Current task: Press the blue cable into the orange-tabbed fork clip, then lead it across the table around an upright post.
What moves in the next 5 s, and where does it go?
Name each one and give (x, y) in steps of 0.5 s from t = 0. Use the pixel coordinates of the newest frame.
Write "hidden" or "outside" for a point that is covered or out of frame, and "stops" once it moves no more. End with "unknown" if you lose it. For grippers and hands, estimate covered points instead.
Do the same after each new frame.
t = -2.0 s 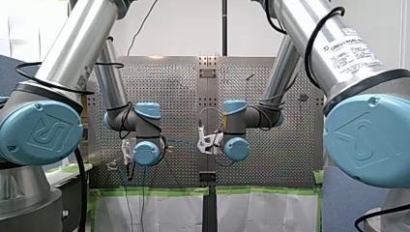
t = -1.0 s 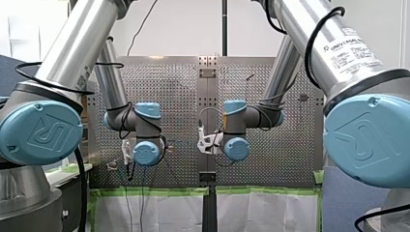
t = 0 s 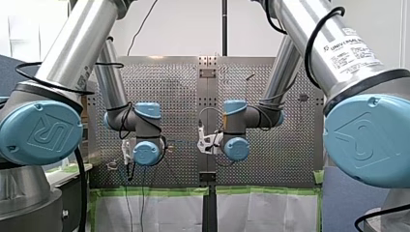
blue cable: (145, 173) (145, 173) (144, 175) (142, 178) (142, 178) (146, 176) (152, 173) (143, 166) (136, 167) (133, 170) (133, 172)
robot's left gripper: (161, 142) (161, 142) (160, 145) (159, 146) (159, 146) (160, 146) (166, 138) (157, 132) (150, 139) (146, 144) (147, 146)
robot's right gripper: (220, 137) (220, 137) (220, 141) (221, 154) (221, 154) (221, 154) (225, 143) (220, 126) (221, 129) (217, 134) (214, 142)

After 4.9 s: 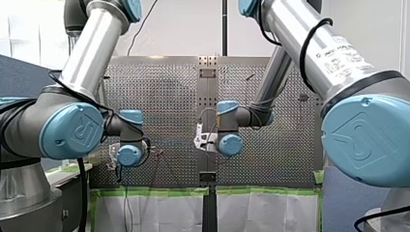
blue cable: (133, 171) (134, 175) (136, 179) (136, 179) (135, 179) (134, 178) (134, 178) (134, 177) (134, 177) (134, 175) (135, 173)
robot's left gripper: (146, 144) (146, 157) (150, 153) (149, 160) (148, 160) (146, 160) (148, 159) (148, 165) (144, 167) (146, 157) (145, 155)
robot's right gripper: (215, 140) (211, 151) (213, 167) (217, 166) (216, 165) (218, 166) (220, 168) (222, 167) (224, 167) (229, 166) (231, 160)

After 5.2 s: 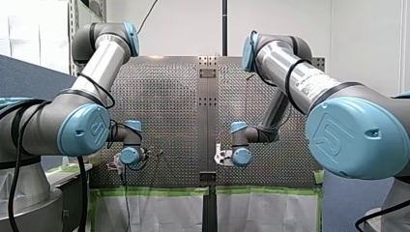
robot's left gripper: (145, 153) (144, 154) (141, 159) (144, 159) (150, 155) (150, 154) (150, 154) (149, 156) (150, 154) (150, 158) (152, 163)

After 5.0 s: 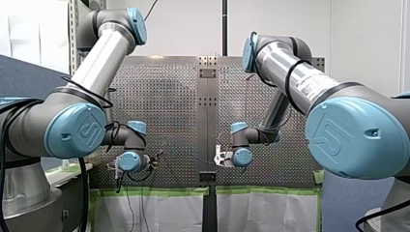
robot's left gripper: (152, 163) (156, 158) (156, 159) (150, 161) (151, 161) (158, 160) (172, 155) (181, 151) (172, 153) stops
robot's right gripper: (233, 160) (232, 161) (232, 161) (232, 161) (233, 161) (231, 161) (226, 161) stops

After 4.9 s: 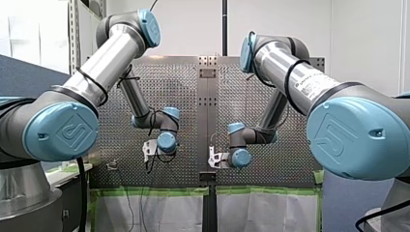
blue cable: (145, 174) (145, 174) (146, 174) (147, 173) (150, 171) (153, 168) (155, 164) (157, 160) (159, 155) stops
robot's left gripper: (171, 150) (170, 154) (169, 154) (171, 154) (171, 153) (178, 138) (181, 120) (187, 98) (190, 84) (190, 78) (192, 73)
robot's right gripper: (223, 162) (223, 162) (223, 162) (223, 162) (225, 159) (225, 142) (223, 119) (220, 101) (223, 79) (225, 68) (230, 62)

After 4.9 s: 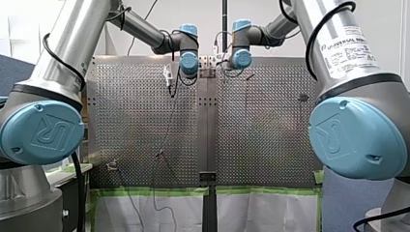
blue cable: (160, 153) (160, 151) (161, 149) (162, 147) (163, 145) stops
robot's left gripper: (191, 73) (193, 69) (196, 64) (203, 61) (210, 56) (219, 58) (223, 62) (223, 68) (223, 75) stops
robot's right gripper: (229, 64) (235, 60) (242, 57) (252, 52) (263, 52) (277, 53) (277, 56) (279, 63) (276, 72) (275, 82) (277, 92)

